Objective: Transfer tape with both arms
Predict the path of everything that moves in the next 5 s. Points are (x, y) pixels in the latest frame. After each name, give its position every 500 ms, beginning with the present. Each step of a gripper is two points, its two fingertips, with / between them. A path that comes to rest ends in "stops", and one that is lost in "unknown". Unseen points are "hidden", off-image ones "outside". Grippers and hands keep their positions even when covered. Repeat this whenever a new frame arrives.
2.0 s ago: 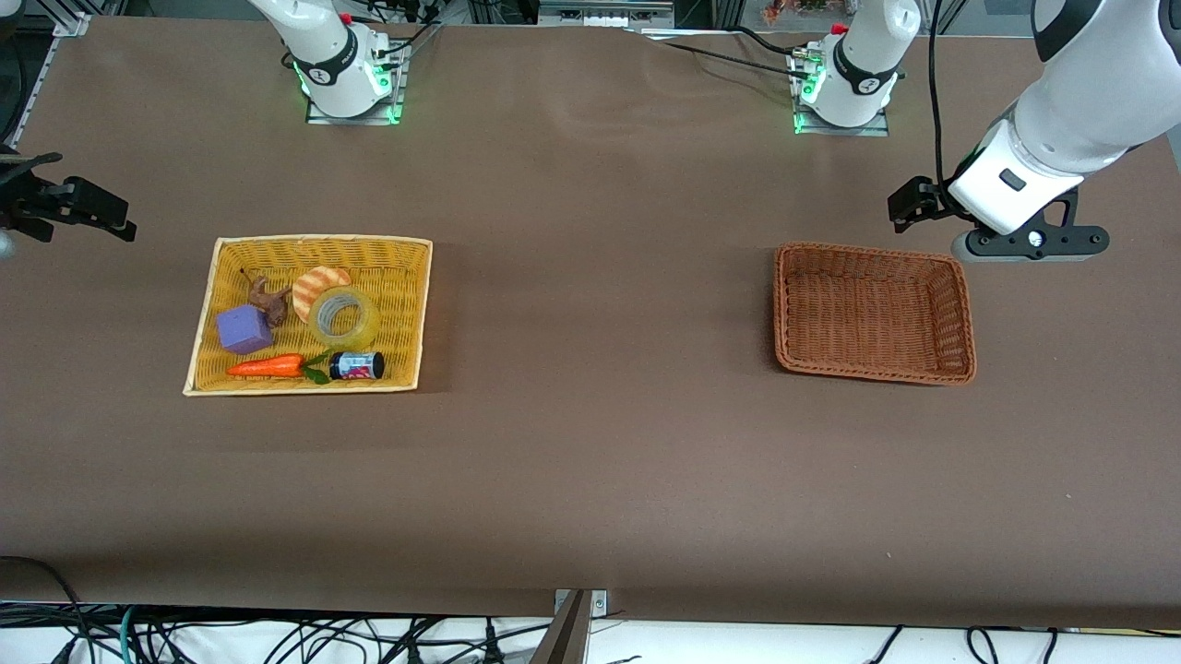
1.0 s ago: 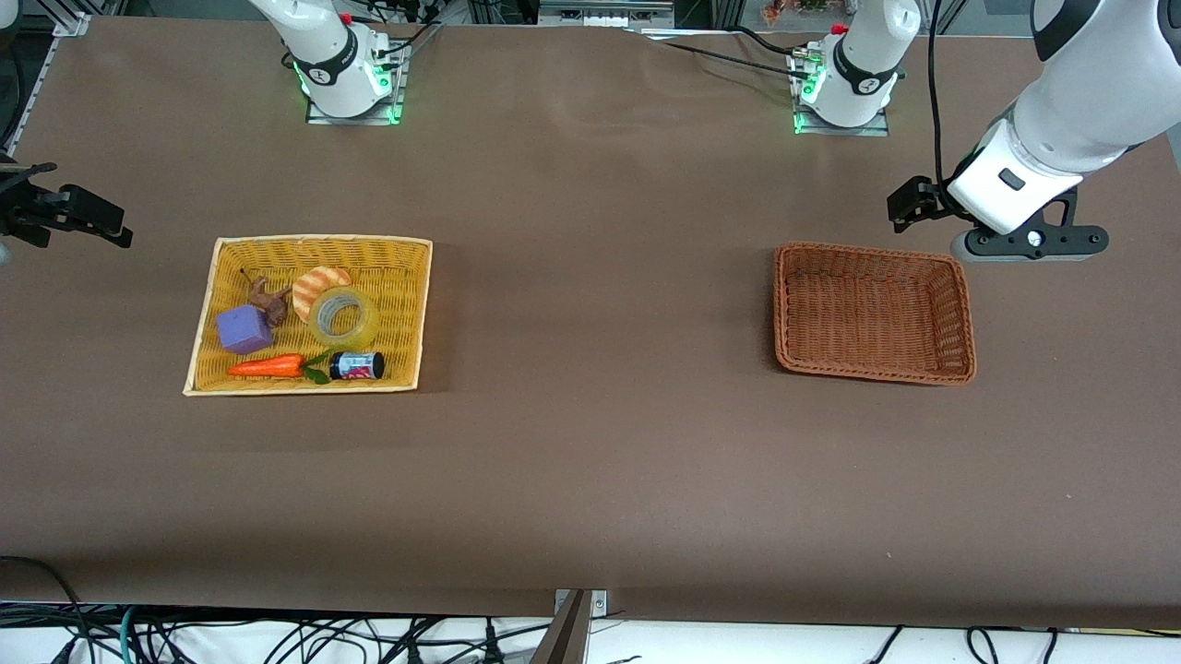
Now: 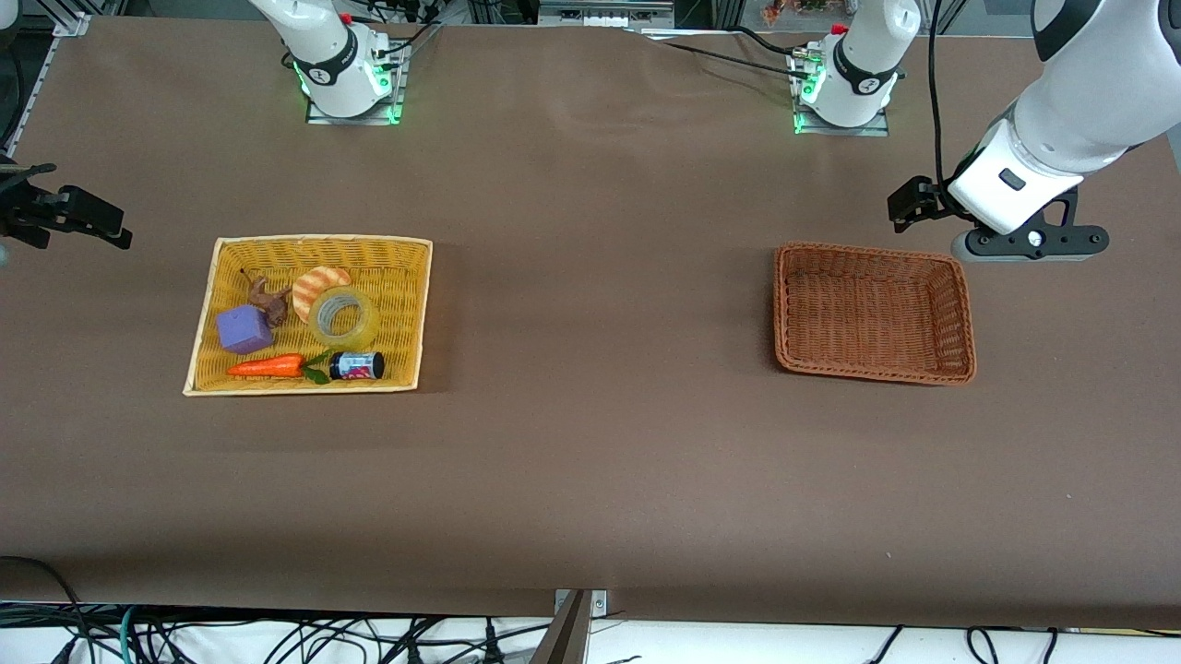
yellow tape roll: (343, 317) (343, 317) (343, 317) (343, 317) (343, 317) (343, 317) (343, 317) (343, 317) (344, 317) (351, 308) (408, 292)
robot's right gripper: (50, 241)/(126, 242) (50, 241)/(126, 242) (53, 243)/(129, 244) (154, 293)/(217, 291) (286, 316)/(339, 321) (313, 318)/(361, 322) (337, 323)/(383, 328) (349, 316)/(394, 320) (364, 320)/(381, 320) (354, 319)/(365, 319) (443, 286)/(456, 286)

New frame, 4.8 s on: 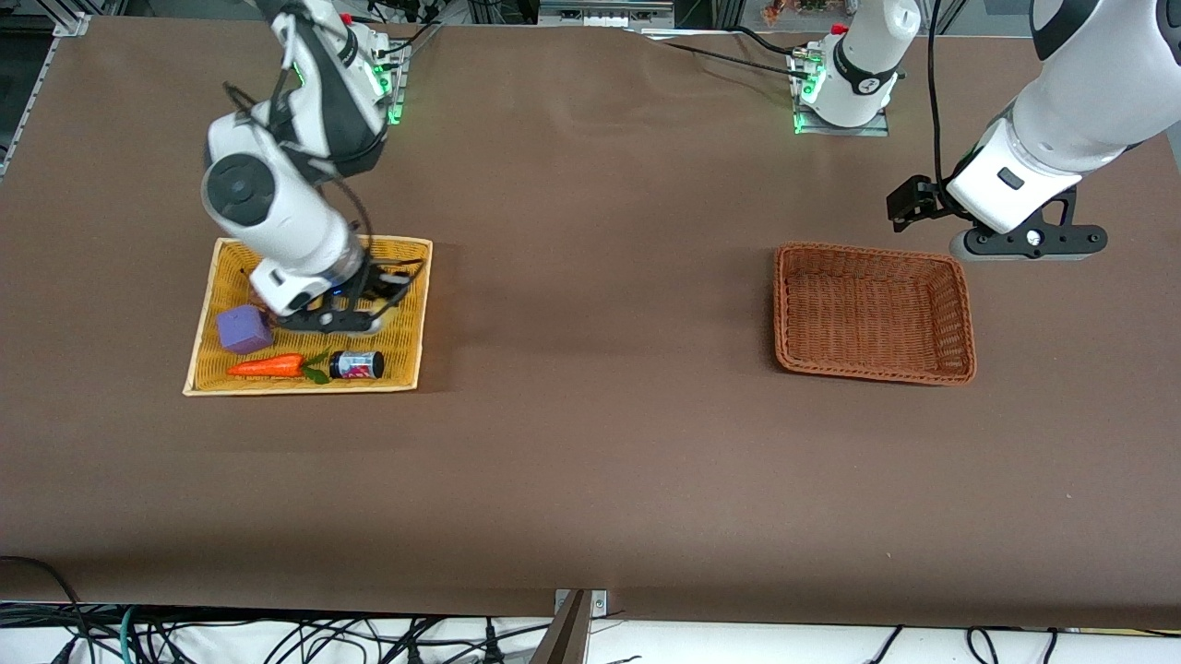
yellow tape roll: (360, 295) (484, 288) (580, 282) stops
robot's left gripper: (902, 223)/(974, 221) (902, 223)/(974, 221) (902, 222)/(974, 221) (902, 222)/(974, 221) (901, 222)/(973, 221) (896, 221)/(968, 220) (895, 221)/(968, 220) (884, 224)/(956, 225) (831, 238)/(894, 241) (694, 265)/(747, 262) (608, 265)/(655, 259)
robot's right gripper: (381, 302)/(394, 303) (532, 273)/(545, 274) (600, 281)/(611, 284) (606, 286)/(617, 288) (601, 293)/(624, 296) (482, 305)/(540, 310) (303, 328)/(373, 328) (159, 315)/(231, 315) (9, 253)/(88, 260) (44, 231)/(118, 235) (44, 238)/(118, 244)

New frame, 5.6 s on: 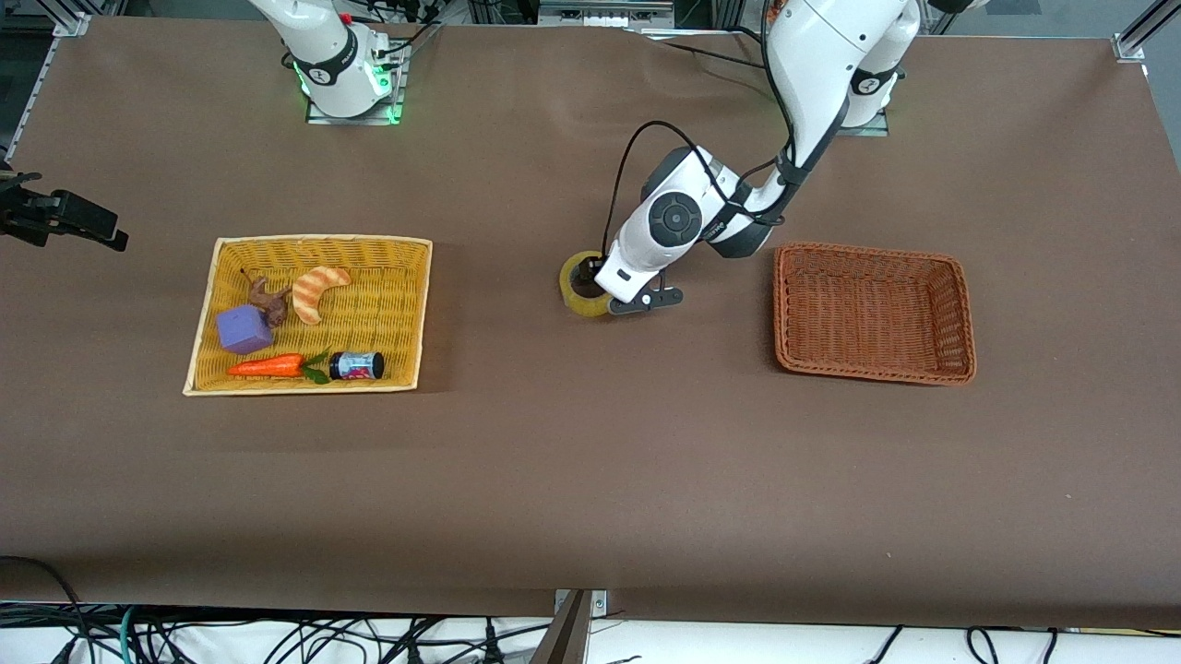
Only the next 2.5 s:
yellow tape roll: (589, 282) (653, 280) (717, 278) (777, 278) (804, 288) (831, 298)
robot's left gripper: (597, 275)/(639, 268) (607, 278)/(619, 276) (666, 287)/(677, 286) (811, 278)/(823, 280) (855, 287)/(867, 291) (862, 301)/(877, 306)

